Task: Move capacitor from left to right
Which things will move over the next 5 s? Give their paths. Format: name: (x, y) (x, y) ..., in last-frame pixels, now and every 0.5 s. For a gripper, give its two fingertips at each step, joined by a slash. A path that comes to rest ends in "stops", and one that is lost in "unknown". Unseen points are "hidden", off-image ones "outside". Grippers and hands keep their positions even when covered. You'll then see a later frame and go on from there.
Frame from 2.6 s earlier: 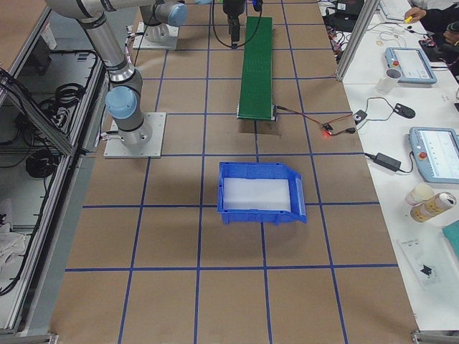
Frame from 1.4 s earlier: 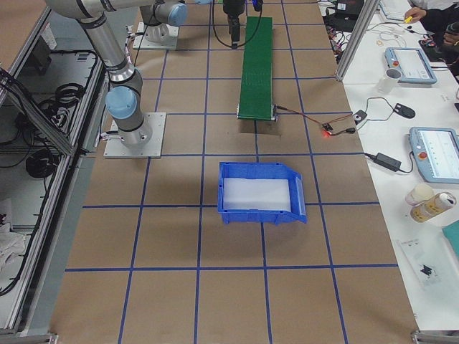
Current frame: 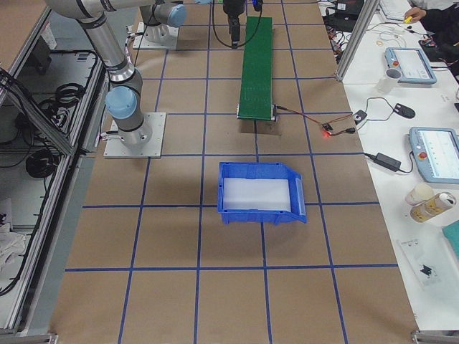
robot's left gripper: outside outside outside (263, 4)/(263, 7) (261, 13)/(261, 16) (260, 17)/(260, 20) (260, 18)/(260, 21) (260, 19)/(261, 22) (262, 16)/(263, 22) (253, 3)/(255, 12) outside
robot's right gripper: (233, 35)/(235, 49) (233, 35)/(235, 49) (233, 35)/(235, 49) (233, 35)/(235, 49) (233, 35)/(235, 49) (233, 35)/(235, 49) (233, 35)/(235, 49) (233, 36)/(235, 49) (233, 36)/(235, 49) (236, 41)/(238, 55) (250, 62)/(253, 75)

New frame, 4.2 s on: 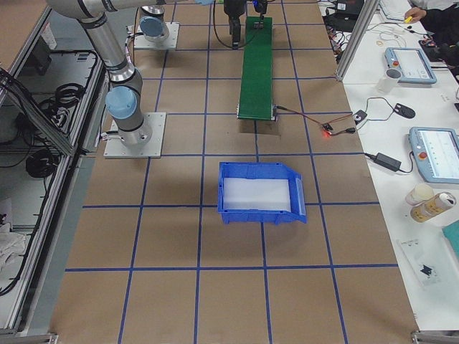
robot's left gripper: (261, 13)/(262, 20) outside/(252, 5) outside outside stops
robot's right gripper: (233, 36)/(236, 50) (241, 48)/(244, 61) (254, 68)/(256, 82) (257, 79)/(259, 95) (257, 81)/(259, 98) stops

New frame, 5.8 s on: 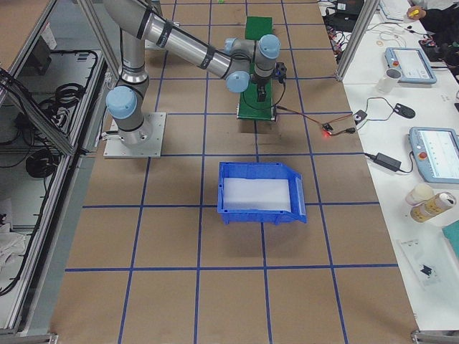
small dark capacitor: (256, 80) (256, 85) (256, 90) (256, 96) (256, 99) (260, 109) (269, 125) (273, 147) (271, 181) (270, 194) (270, 194)
robot's right gripper: (257, 84)/(259, 101) (257, 84)/(259, 101) (256, 85)/(258, 102) (256, 85)/(257, 102) (255, 93)/(257, 103) (257, 98)/(258, 103) (274, 107)/(276, 113) (276, 153)/(280, 159) (272, 188)/(276, 194) (267, 184)/(277, 198) (267, 151)/(282, 167)

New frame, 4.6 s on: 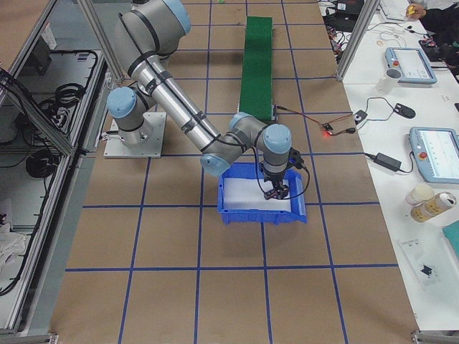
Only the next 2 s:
robot's right gripper: (267, 182)/(278, 197) (266, 145)/(281, 161) (258, 88)/(269, 103) (247, 49)/(255, 62) (240, 38)/(247, 50)

